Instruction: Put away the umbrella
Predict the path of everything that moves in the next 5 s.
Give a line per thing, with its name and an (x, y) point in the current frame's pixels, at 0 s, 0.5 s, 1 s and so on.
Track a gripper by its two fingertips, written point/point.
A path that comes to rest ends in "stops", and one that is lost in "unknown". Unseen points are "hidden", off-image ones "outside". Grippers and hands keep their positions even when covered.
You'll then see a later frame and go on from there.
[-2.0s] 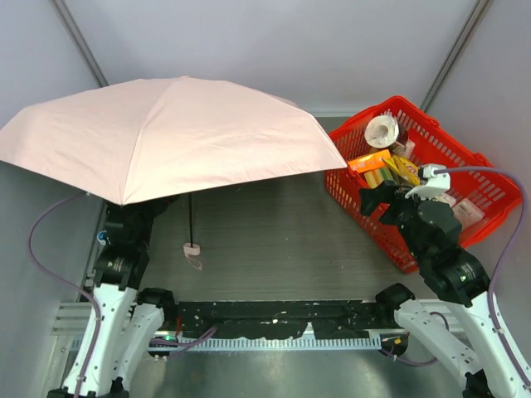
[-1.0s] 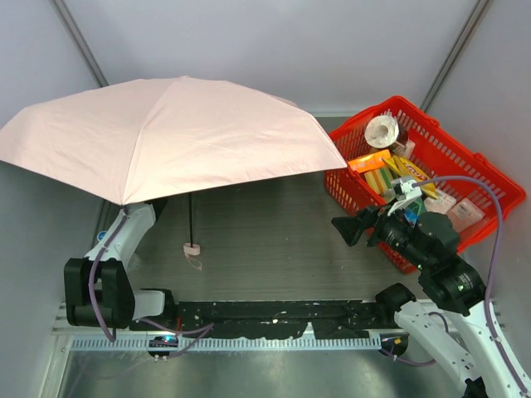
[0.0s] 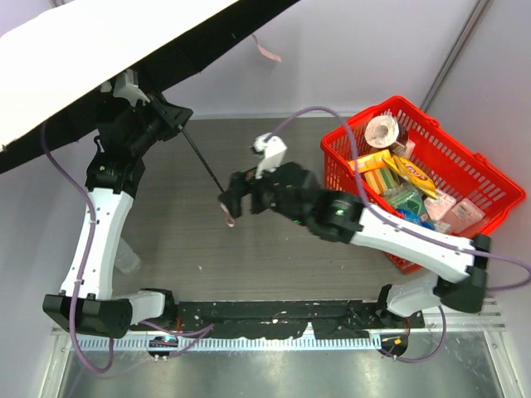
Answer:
pink umbrella: (116, 60) (131, 67) (188, 35) (209, 23) (205, 32) (202, 43) (199, 49) (202, 65) (210, 83) (228, 77) (232, 70)
robot's left gripper: (188, 111)/(191, 110) (194, 132)/(196, 130) (190, 139)/(199, 131) (245, 116)/(239, 110) (241, 120)/(227, 128) (246, 114)/(233, 123) (246, 110)/(246, 110) (236, 124)/(237, 123) (220, 117)/(228, 106) (220, 91)/(221, 76) (226, 66)/(231, 58)
robot's right gripper: (221, 195)/(248, 182) (207, 193)/(209, 192) (221, 196)/(223, 195) (227, 202)/(228, 201) (232, 216)/(232, 214) (228, 218)/(228, 216) (222, 201)/(229, 194) (220, 184)/(222, 183) (233, 204)/(235, 203) (243, 199)/(244, 198) (243, 197)/(244, 195)

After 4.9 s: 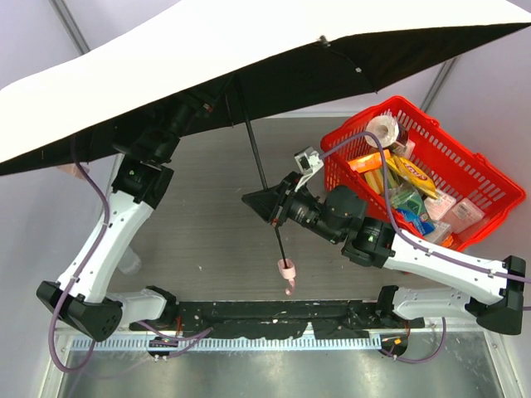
pink umbrella: (232, 70) (231, 66) (223, 70) (212, 75) (195, 73) (208, 102) (227, 136) (244, 155) (255, 159) (260, 167) (259, 179)
robot's left gripper: (228, 72)/(232, 63) (224, 57)/(228, 50) (221, 55)/(223, 51) (224, 62)/(225, 60) (222, 95)/(222, 93) (221, 123)/(220, 120) (253, 164)/(253, 161) (267, 219)/(270, 211) (214, 204)/(213, 223) (217, 153)/(237, 155) (237, 150)/(259, 156)
robot's right gripper: (244, 197)/(245, 196) (239, 196)/(241, 195) (235, 199)/(237, 198) (234, 197)/(236, 195) (230, 193)/(233, 191) (227, 204)/(230, 203) (240, 184)/(242, 183) (264, 164)/(266, 163) (268, 146)/(270, 144) (269, 192)/(268, 189) (260, 204)/(259, 201)

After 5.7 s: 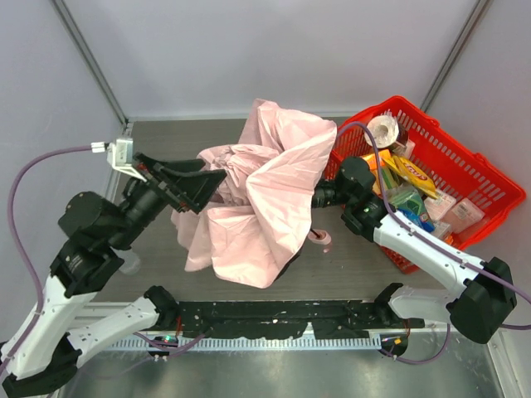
pink umbrella: (257, 195) (259, 196) (256, 196) (256, 198) (246, 196) (227, 189) (209, 181) (210, 181) (225, 194) (247, 203) (257, 209)
robot's left gripper: (208, 160)/(229, 169) (231, 154)/(254, 163) (215, 159)/(234, 162) (244, 149)/(253, 153) (236, 165)/(242, 169) (211, 153)/(220, 154) (208, 144)/(218, 146) (207, 138)/(216, 140) (214, 146)/(223, 147) (240, 155)/(245, 161) (260, 166)/(263, 171)
robot's right gripper: (259, 215)/(258, 212) (260, 218)/(259, 216) (257, 215)/(256, 213) (254, 218)/(254, 215) (271, 236)/(281, 221) (288, 203)/(300, 206) (259, 205)/(276, 210) (261, 223)/(265, 224) (274, 266)/(274, 266) (303, 274)/(303, 255) (290, 219)/(303, 203)

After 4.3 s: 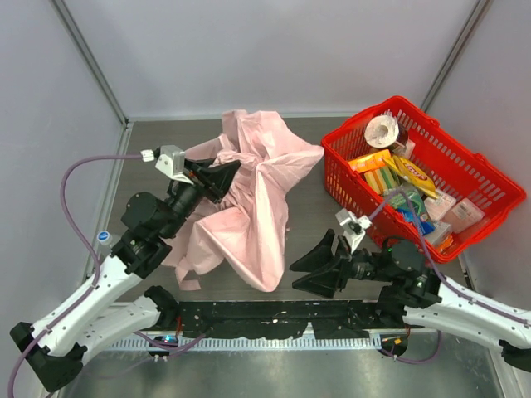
pink umbrella: (241, 201) (259, 206) (253, 214) (248, 217) (242, 221) (236, 225) (229, 233) (227, 237) (211, 239) (229, 242) (234, 236)
robot's left gripper: (231, 155)/(238, 159) (256, 161)/(259, 167) (262, 170)/(264, 176) (268, 176)/(269, 182) (269, 181)/(267, 187) (270, 190)/(267, 196) (273, 200)/(269, 207) (272, 203)/(268, 210) (241, 168)/(248, 198) (209, 168)/(235, 175) (215, 201)/(238, 196)
robot's right gripper: (291, 283)/(288, 267) (305, 240)/(312, 222) (291, 224)/(307, 208) (291, 222)/(309, 200) (264, 219)/(284, 196) (246, 219)/(265, 195) (233, 229)/(242, 208) (231, 236)/(234, 216) (246, 225)/(249, 219) (254, 221)/(254, 221) (255, 217)/(256, 216)

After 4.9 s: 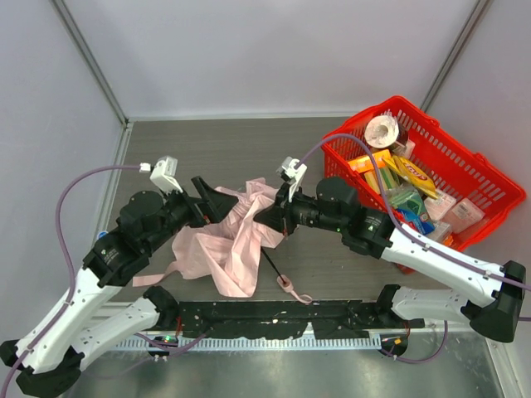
pink umbrella: (234, 237) (239, 231) (263, 224) (258, 220) (250, 218) (245, 214) (248, 205) (251, 198) (251, 198) (243, 210) (236, 222)
robot's left gripper: (214, 201)/(238, 197) (240, 198)/(260, 191) (262, 192)/(264, 192) (259, 189)/(262, 189) (241, 183)/(244, 181) (226, 181)/(229, 179) (225, 175)/(227, 172) (225, 172)/(227, 169) (225, 161)/(227, 158) (226, 172)/(228, 170) (222, 184)/(225, 182)
robot's right gripper: (255, 217)/(256, 216) (257, 217)/(258, 217) (264, 218)/(269, 214) (289, 216)/(308, 199) (266, 219)/(287, 200) (244, 245)/(264, 234) (234, 261)/(250, 250) (238, 255)/(238, 255) (223, 295)/(224, 294) (269, 268)/(283, 250) (260, 230)/(275, 221)

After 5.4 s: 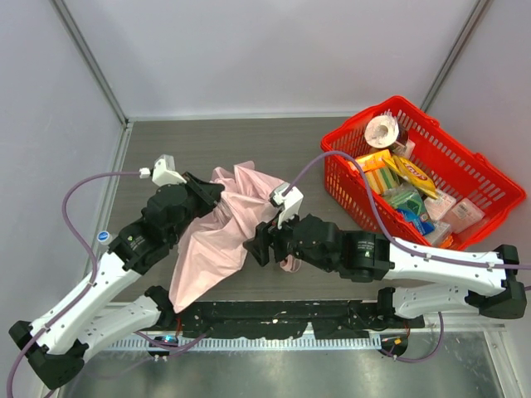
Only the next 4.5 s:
pink umbrella: (231, 231) (229, 230) (234, 226) (228, 216) (224, 214) (224, 213) (222, 215) (224, 219) (231, 218) (234, 218)
robot's left gripper: (219, 187)/(222, 185) (219, 188)/(223, 187) (226, 189)/(230, 188) (216, 176)/(220, 174) (207, 174)/(210, 172) (202, 174)/(205, 171) (199, 177)/(202, 174) (201, 179)/(204, 176) (205, 183)/(208, 180) (215, 180)/(218, 177)
robot's right gripper: (244, 244)/(263, 229) (290, 203)/(290, 203) (302, 206)/(321, 201) (265, 227)/(275, 235) (260, 231)/(271, 240) (252, 234)/(262, 241) (269, 247)/(269, 247) (259, 241)/(270, 244) (268, 219)/(268, 219) (271, 263)/(274, 263)

